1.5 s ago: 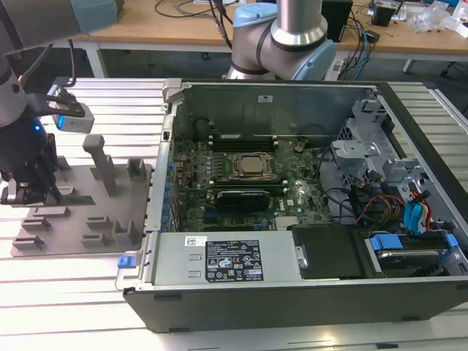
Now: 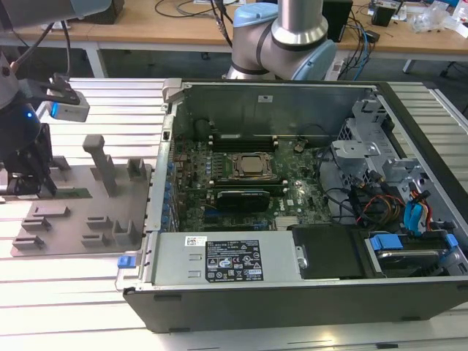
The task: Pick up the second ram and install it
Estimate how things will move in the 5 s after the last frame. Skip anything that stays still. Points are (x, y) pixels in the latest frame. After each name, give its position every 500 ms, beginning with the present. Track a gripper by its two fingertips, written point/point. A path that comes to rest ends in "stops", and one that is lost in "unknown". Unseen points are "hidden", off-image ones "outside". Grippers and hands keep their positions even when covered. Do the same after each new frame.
green RAM stick: (46, 194) (44, 191) (42, 188) (40, 185) (37, 182) (34, 177) (29, 171) (25, 165) (18, 152) (11, 138) (4, 124)
robot gripper: (46, 197)/(49, 193) (44, 194)/(47, 190) (42, 191)/(45, 187) (40, 188)/(43, 184) (39, 185)/(42, 180) (35, 180)/(38, 176) (31, 174)/(34, 170) (26, 168)/(29, 164) outside outside outside

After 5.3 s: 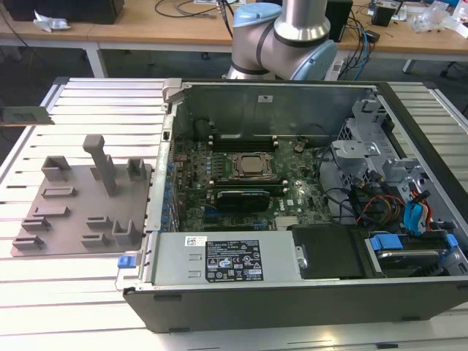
green RAM stick: (0, 116) (7, 116) (44, 116) (86, 116) (125, 116) (156, 115) (184, 115) (211, 114) (239, 113) (259, 112) (266, 112)
robot gripper: outside (12, 119)/(15, 114) (47, 119)/(50, 114) (90, 119)/(92, 114) (129, 118)/(131, 113) (160, 117)/(161, 113) (189, 117)/(189, 112) (216, 116)/(217, 112) (246, 115)/(246, 111) (267, 114)/(266, 110) (273, 113)/(272, 109)

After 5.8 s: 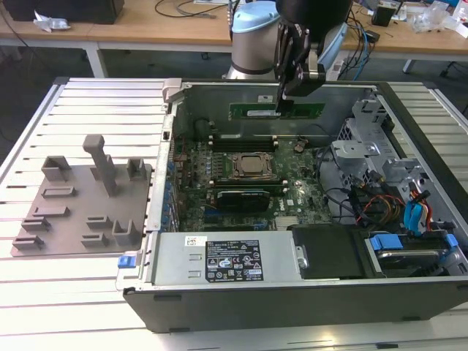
green RAM stick: (276, 111) (276, 111) (276, 112) (276, 114) (275, 117) (274, 122) (273, 128) (272, 134) (271, 140) (269, 145) (268, 151)
robot gripper: (284, 113)/(282, 109) (284, 113)/(282, 109) (284, 113)/(282, 110) (283, 116)/(282, 112) (282, 119)/(281, 115) (281, 124)/(280, 120) (280, 130)/(279, 126) (279, 136)/(278, 132) (278, 142)/(276, 137) (276, 148)/(275, 143) (275, 154)/(274, 149)

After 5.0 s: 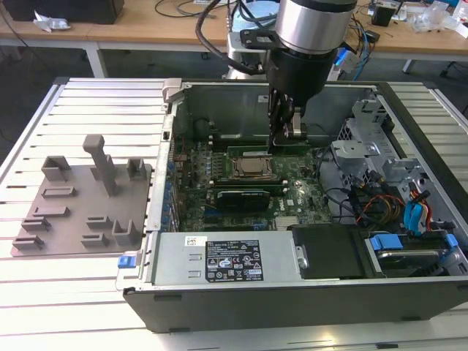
green RAM stick: (268, 151) (267, 156) (266, 161) (265, 165) (262, 168) (260, 170) (257, 173) (254, 175) (253, 177) stops
robot gripper: (275, 154)/(274, 149) (274, 158)/(273, 154) (273, 163)/(272, 158) (272, 167)/(271, 163) (269, 169)/(269, 166) (266, 172)/(266, 168) (263, 174)/(263, 171) (259, 177)/(259, 173) (258, 178)/(258, 174) stops

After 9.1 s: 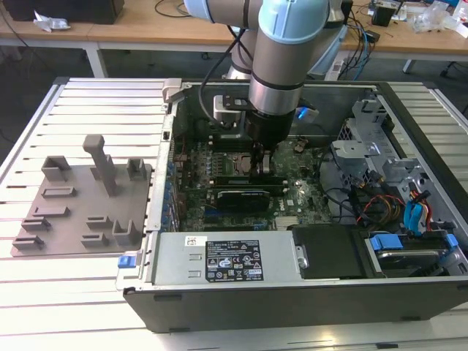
robot gripper: (255, 183)/(255, 179) (256, 176)/(256, 173) (257, 170)/(257, 166) (257, 164)/(257, 160) (264, 168)/(264, 164) (270, 172)/(270, 169) (276, 176)/(276, 173) (269, 178)/(269, 175) (252, 178)/(252, 175) (237, 178)/(237, 175) (242, 179)/(242, 176)

